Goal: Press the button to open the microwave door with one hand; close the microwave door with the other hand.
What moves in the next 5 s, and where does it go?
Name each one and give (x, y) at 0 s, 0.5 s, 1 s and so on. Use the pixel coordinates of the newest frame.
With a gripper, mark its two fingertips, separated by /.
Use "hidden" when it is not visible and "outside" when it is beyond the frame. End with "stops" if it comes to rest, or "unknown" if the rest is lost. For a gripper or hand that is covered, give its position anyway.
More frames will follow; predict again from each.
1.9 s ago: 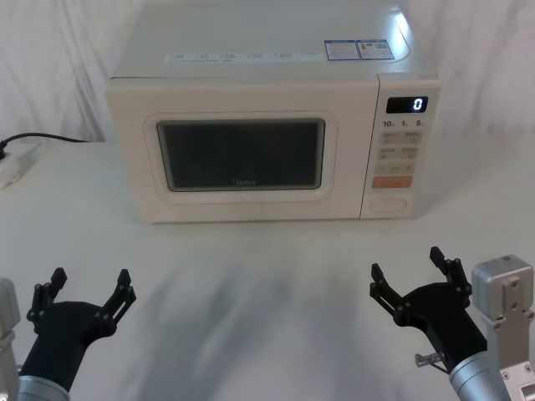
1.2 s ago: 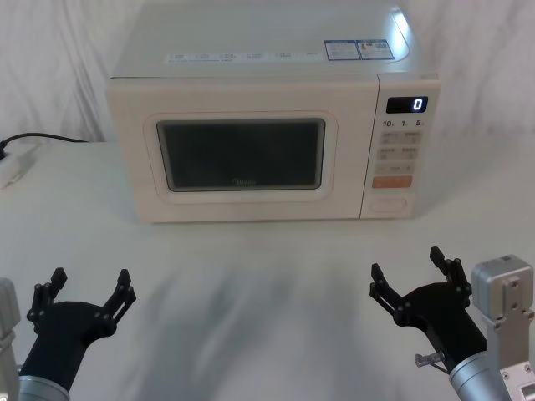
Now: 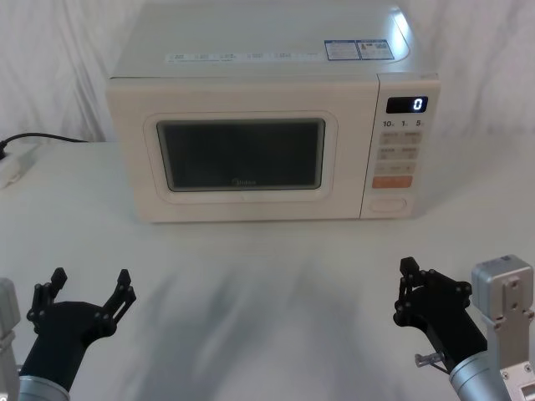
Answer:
white microwave door with window: (246, 149) (246, 149) (246, 149) (246, 149) (246, 149) (246, 149) (246, 149) (246, 149) (244, 150) (242, 150) (240, 158)
right gripper: (404, 261)/(410, 259) (401, 259)/(408, 257) (401, 248)/(408, 246) (395, 231)/(402, 230) (395, 224)/(402, 223) (395, 216)/(401, 216) (390, 208)/(396, 207) (391, 203)/(397, 202) (388, 202)/(394, 201) (386, 200)/(392, 199) (383, 199)/(389, 199)

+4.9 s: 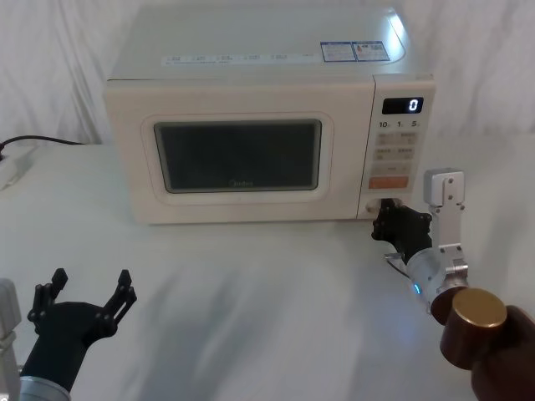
white microwave door with window: (242, 150) (231, 186) (208, 222) (179, 243) (172, 244) stops
left gripper: (61, 271)/(125, 272) (61, 270)/(125, 271) (61, 269)/(125, 270) (60, 268)/(125, 270) (60, 269)/(125, 271) (60, 271)/(125, 273) (60, 272)/(125, 273) (61, 271)/(124, 272) (66, 271)/(119, 271) (79, 270)/(105, 271) (86, 273)/(96, 273)
right gripper: (384, 200)/(390, 199) (381, 199)/(387, 198) (382, 198)/(387, 197) (385, 200)/(391, 199) (384, 209)/(390, 209) (382, 224)/(389, 223) (388, 229)/(395, 228) (393, 231)/(400, 230) stops

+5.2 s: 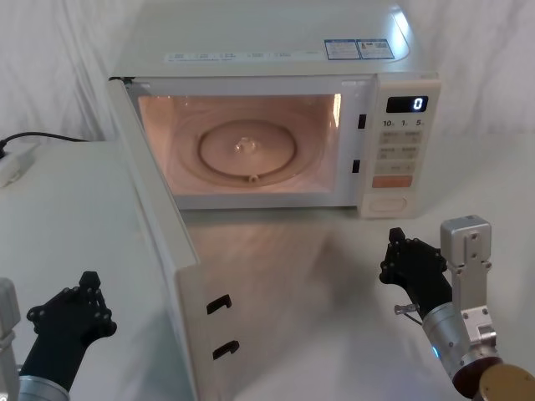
white microwave door with window: (172, 246) (172, 246) (172, 246) (172, 246) (172, 246) (191, 233) (213, 218) (234, 198) (241, 185) (245, 174) (246, 165)
left gripper: (87, 273)/(94, 274) (89, 272)/(95, 272) (104, 235)/(112, 236) (115, 203)/(123, 204) (120, 186)/(127, 188) (146, 174)/(153, 176) (172, 163)/(179, 164) (199, 150)/(206, 151) (217, 137)/(224, 139) (227, 124)/(234, 126) (232, 120)/(239, 121)

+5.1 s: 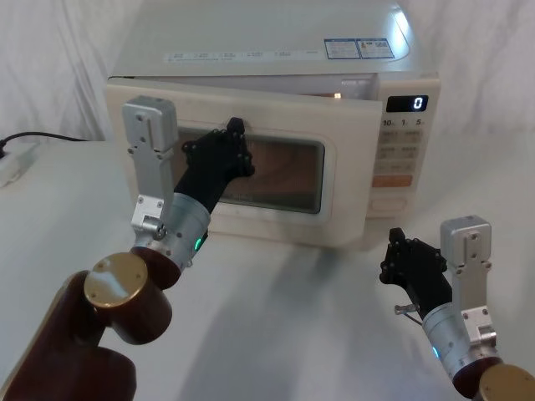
white microwave door with window: (247, 163) (247, 156) (247, 154) (247, 152) (247, 151) stops
left gripper: (233, 119)/(240, 121) (238, 109)/(244, 110) (242, 105)/(248, 106) (247, 103)/(253, 105) (249, 101)/(256, 103) (251, 101)/(257, 103) (252, 102)/(259, 103) (248, 109)/(255, 110) (213, 154)/(220, 155) (163, 193)/(171, 195) (137, 226)/(144, 227)

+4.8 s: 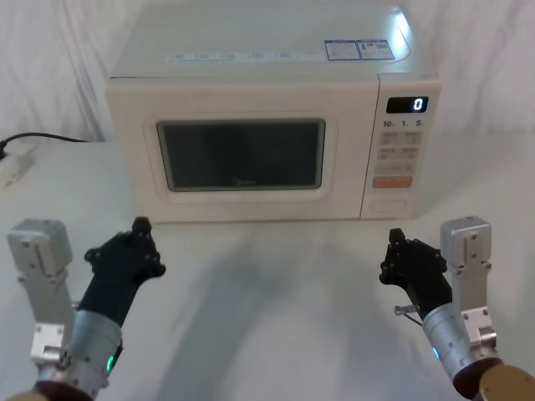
left gripper: (139, 219)/(146, 220) (135, 234)/(141, 235) (135, 234)/(141, 235) (134, 234)/(142, 235) (134, 233)/(143, 234) (125, 232)/(153, 233) (116, 232)/(162, 233) (111, 231)/(168, 232) stops
right gripper: (393, 231)/(400, 230) (392, 231)/(400, 230) (388, 231)/(402, 229) (376, 232)/(411, 224) (367, 234)/(420, 223) stops

